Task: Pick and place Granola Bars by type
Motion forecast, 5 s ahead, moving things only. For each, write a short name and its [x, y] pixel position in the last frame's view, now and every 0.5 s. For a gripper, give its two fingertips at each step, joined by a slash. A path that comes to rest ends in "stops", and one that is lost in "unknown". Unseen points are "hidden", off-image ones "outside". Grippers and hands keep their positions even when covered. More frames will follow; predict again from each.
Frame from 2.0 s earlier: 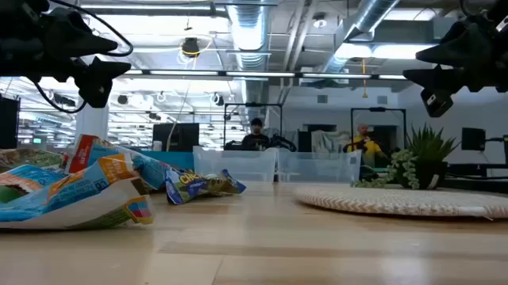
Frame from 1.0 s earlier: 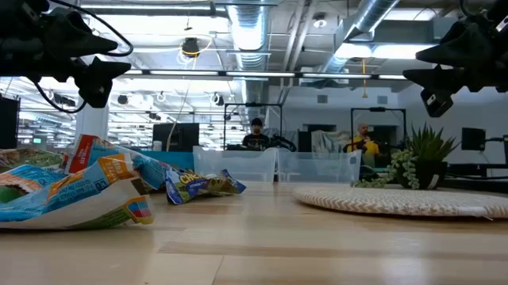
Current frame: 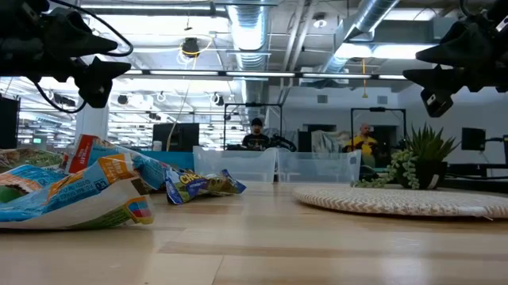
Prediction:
robot's left gripper: [130, 68]/[118, 50] [128, 71]/[121, 46] [127, 87]/[123, 67] [146, 85]/[145, 70] [149, 122]/[148, 118] [162, 152]/[158, 154] [167, 158]/[162, 162] [163, 176]/[156, 182] [160, 176]/[156, 181] [157, 178]/[155, 180] [156, 179]/[156, 179]

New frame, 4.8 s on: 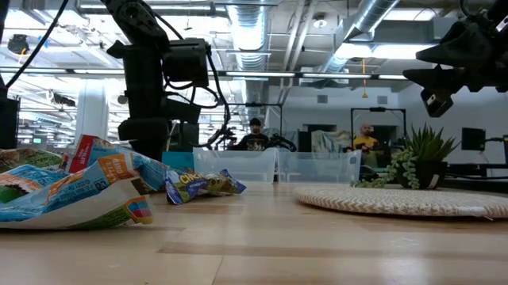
small tan and blue granola bar: hidden [171, 171] [167, 120] [152, 114] [141, 138] hidden hidden hidden hidden hidden hidden
robot's left gripper: [156, 179]/[156, 179] [161, 167]/[161, 167] [167, 116]/[167, 116] [149, 112]/[150, 112] [139, 137]/[140, 136] [125, 150]/[126, 150] [124, 149]/[132, 149] [143, 109]/[150, 106] [149, 66]/[151, 59] [65, 28]/[48, 11] outside

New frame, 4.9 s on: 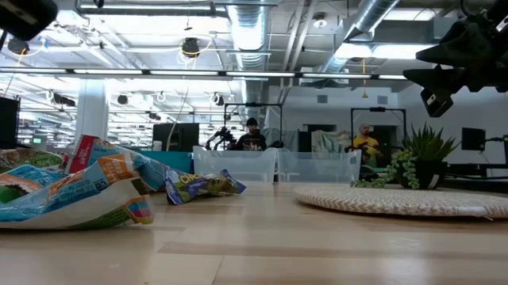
light blue granola bar: hidden hidden hidden hidden hidden hidden hidden [171, 77] [164, 112] [156, 139] [151, 140]
robot's left gripper: outside outside outside outside outside outside [96, 58]/[93, 50] [178, 82]/[181, 79] [164, 118]/[168, 116] [157, 143]/[161, 142] [151, 144]/[155, 144]

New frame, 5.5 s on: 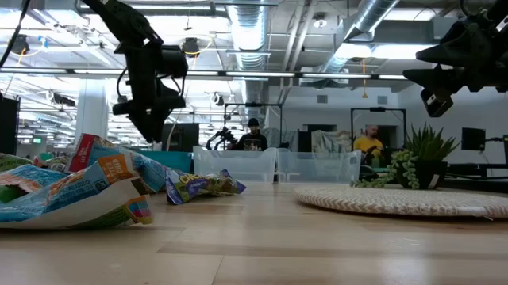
blue, white and orange granola bar: [70, 198] [70, 198] [70, 198] [70, 198] [70, 198] [70, 198] [65, 202] [54, 195] [44, 188] [129, 113] [199, 57]
robot's left gripper: [152, 143]/[158, 143] [164, 107]/[170, 105] [154, 67]/[152, 58] [90, 45]/[69, 26] [50, 78]/outside [100, 151]/[37, 137] [93, 206]/[7, 206] [83, 226]/[13, 233] [33, 211]/[1, 210] [174, 73]/[166, 61] [226, 68]/[227, 62]

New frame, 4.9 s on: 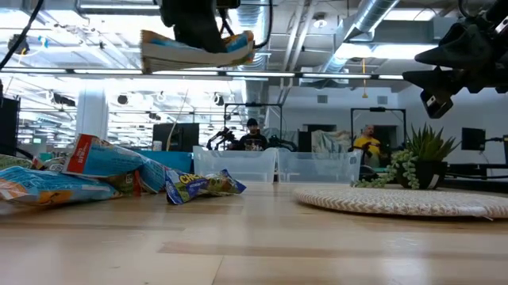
blue, white and orange granola bar: [198, 53] [191, 76] [170, 100] [157, 124] hidden hidden hidden hidden hidden hidden hidden
robot's left gripper: [225, 64]/[225, 58] [209, 86]/[211, 83] [170, 106]/[174, 105] [160, 131]/[163, 131] [159, 148]/[163, 148] [164, 133]/[172, 133] [179, 83]/[185, 77] [158, 39]/[148, 25] outside [104, 58]/[100, 34] [53, 129]/[72, 121]

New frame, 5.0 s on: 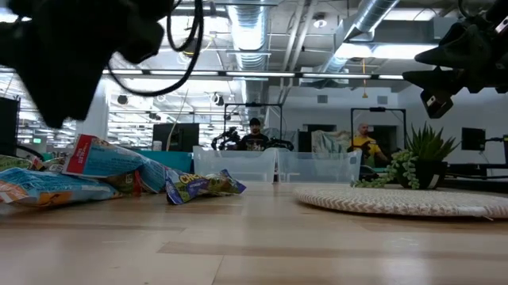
blue and orange granola bar: [51, 188] [56, 194] [61, 192] [61, 192] [60, 192] [54, 194] [56, 190] [83, 150] [133, 101] [182, 52] [169, 67]
granola bar with red wrapper end: [118, 163] [123, 164] [123, 165] [123, 165] [123, 165] [125, 165] [152, 180] stops
robot's left gripper: [53, 129]/[72, 121] [29, 188]/[62, 184] [33, 160]/[64, 159] [52, 171]/[82, 172] [50, 182]/[83, 185] [36, 198]/[67, 201] [46, 198]/[56, 199] [94, 153]/[106, 153] [172, 72]/[181, 72] [178, 56]/[184, 56] [160, 77]/[164, 79]

